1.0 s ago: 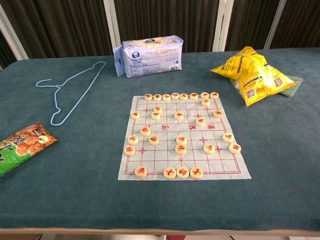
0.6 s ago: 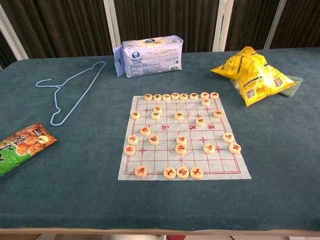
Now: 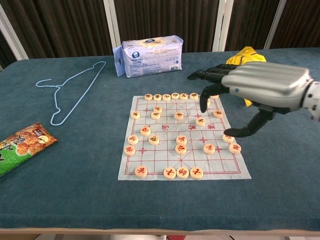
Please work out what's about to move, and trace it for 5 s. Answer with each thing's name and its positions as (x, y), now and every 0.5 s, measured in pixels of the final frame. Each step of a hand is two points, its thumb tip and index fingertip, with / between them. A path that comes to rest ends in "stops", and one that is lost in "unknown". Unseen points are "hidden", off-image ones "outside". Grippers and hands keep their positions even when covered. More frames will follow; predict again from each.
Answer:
round wooden xiangqi piece with red cannon character: (181, 149) (181, 149) (181, 149) (181, 149) (181, 149) (180, 140) (178, 116) (183, 104) (179, 112) stops
five-fingered robot hand: (225, 132)/(203, 111) (203, 149)/(187, 134) (192, 155)/(178, 142) (187, 156)/(175, 144) (185, 155)/(177, 145) (183, 146)/(176, 136) (179, 122)/(174, 112) (184, 109)/(181, 100) (180, 116)/(177, 107) (180, 116)/(176, 107) outside

